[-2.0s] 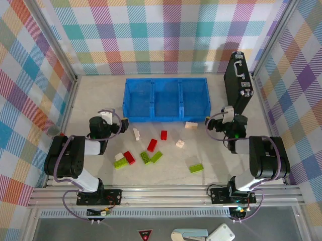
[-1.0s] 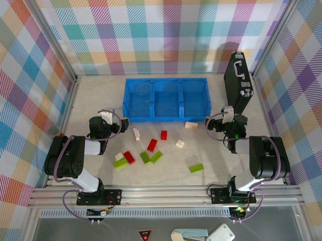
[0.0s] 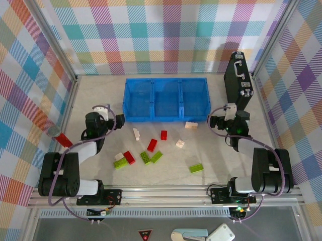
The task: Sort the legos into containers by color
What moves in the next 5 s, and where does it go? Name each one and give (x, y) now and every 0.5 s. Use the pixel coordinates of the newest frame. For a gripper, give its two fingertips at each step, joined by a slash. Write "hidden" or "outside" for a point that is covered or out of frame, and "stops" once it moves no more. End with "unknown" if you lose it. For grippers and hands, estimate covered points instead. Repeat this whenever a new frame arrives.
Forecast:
robot's left gripper: (104, 114)/(121, 114) (102, 114)/(118, 110) (99, 119)/(116, 115) (99, 122)/(117, 120) stops
robot's right gripper: (210, 115)/(226, 114) (207, 119)/(222, 120) (200, 124)/(213, 126) (191, 127)/(205, 129) (184, 127)/(199, 128) (184, 124)/(199, 126) (185, 124)/(198, 126) (185, 123)/(197, 125) (185, 124)/(196, 125) (177, 125)/(188, 125) (152, 118)/(164, 117)

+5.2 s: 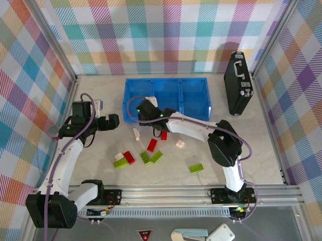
robot's right gripper: (144, 117)/(155, 115) (132, 113)/(144, 111) (129, 110)/(140, 108) (130, 110)/(143, 108) (129, 113)/(142, 110) (139, 128)/(152, 123) (153, 131)/(166, 130) (158, 130)/(169, 130) (160, 135)/(169, 136) stops

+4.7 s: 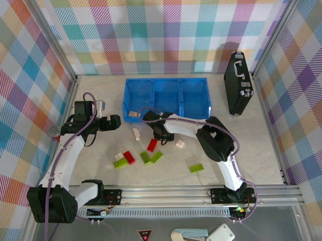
robot's right gripper: (161, 137)/(168, 137) (161, 136)/(167, 137) (163, 136)/(168, 136) (178, 131)/(184, 131) (191, 127)/(197, 128) (192, 108)/(198, 109) (191, 104)/(196, 104) (190, 106)/(196, 106) (190, 106)/(196, 106) (190, 105)/(197, 104) (190, 102)/(197, 102)

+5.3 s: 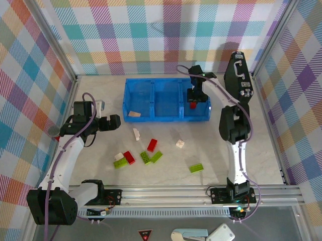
green lego brick: (196, 168) (196, 168) (196, 168) (196, 168) (196, 168) (196, 168) (195, 168) (195, 169) (191, 165) (185, 158) (179, 151)
robot's right gripper: (191, 101)/(199, 101) (194, 116)/(202, 116) (194, 142)/(203, 141) (198, 161)/(208, 160) (193, 167)/(207, 165) (189, 170)/(204, 166) (188, 171)/(202, 167) (189, 171)/(201, 167) (189, 171)/(200, 168) (185, 166)/(197, 163) (173, 152)/(185, 150)

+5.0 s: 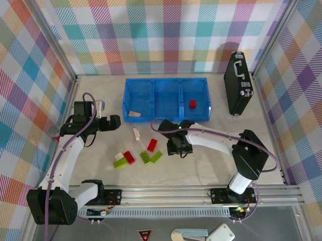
green lego brick: (179, 151) (168, 134) (166, 117) (167, 111) (167, 111) (167, 113) (167, 114) (167, 114) (167, 114) hidden hidden
robot's left gripper: (99, 122)/(117, 120) (99, 122)/(117, 120) (99, 122)/(117, 120) (99, 122)/(117, 120) (99, 122)/(117, 120) (99, 122)/(117, 120) (99, 122)/(117, 120) (99, 122)/(116, 120) (99, 122)/(116, 120) (99, 125)/(116, 122) (108, 129)/(124, 127)
robot's right gripper: (173, 152)/(185, 151) (162, 135)/(173, 133) (159, 119)/(171, 118) (161, 109)/(172, 109) (162, 114)/(172, 113) (162, 116)/(172, 116) (161, 115)/(172, 115) (161, 113)/(172, 113) (160, 107)/(172, 107) (164, 118)/(176, 117) (174, 131)/(187, 130)

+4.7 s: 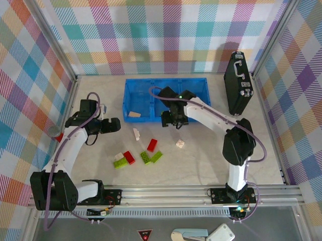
white curved lego piece: (136, 134) hidden hidden hidden hidden (136, 134) (136, 134) (136, 134) (135, 133) (136, 123) (137, 112)
robot's left gripper: (100, 128)/(117, 126) (117, 130)/(132, 129) (130, 136)/(143, 137) (131, 134)/(143, 134) (133, 133)/(141, 132) (134, 133)/(140, 132) (134, 134)/(140, 133) (135, 134)/(140, 134) (134, 135)/(138, 134) (133, 117)/(137, 116) (134, 104)/(137, 104)
robot's right gripper: (168, 124)/(180, 123) (180, 134)/(193, 134) (188, 140)/(202, 139) (189, 140)/(203, 140) (190, 140)/(203, 140) (190, 140)/(203, 140) (190, 140)/(203, 140) (190, 141)/(203, 141) (192, 141)/(205, 140) (194, 140)/(207, 140) (198, 142)/(211, 142)

